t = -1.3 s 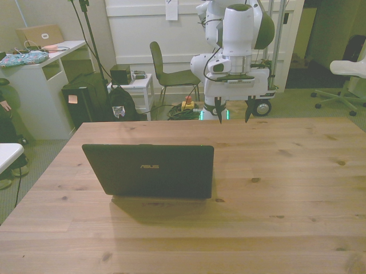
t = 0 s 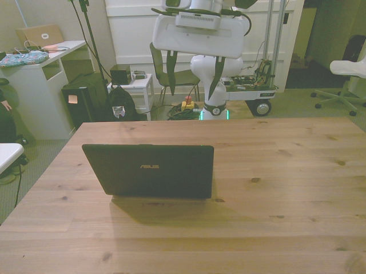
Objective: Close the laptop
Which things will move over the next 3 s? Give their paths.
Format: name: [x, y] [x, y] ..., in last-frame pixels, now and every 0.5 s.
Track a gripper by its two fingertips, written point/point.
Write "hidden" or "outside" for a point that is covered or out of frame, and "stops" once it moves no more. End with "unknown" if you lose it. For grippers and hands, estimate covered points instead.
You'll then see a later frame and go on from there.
black ASUS laptop: [152, 171] [152, 171] [152, 171] [152, 171] [152, 171] [155, 166] [158, 161]
robot gripper: [173, 95]/[209, 99] [143, 122]/[182, 126] [118, 146]/[158, 151] [116, 162]/[144, 165] [121, 167]/[133, 168] [136, 155]/[144, 156] [150, 143]/[155, 143]

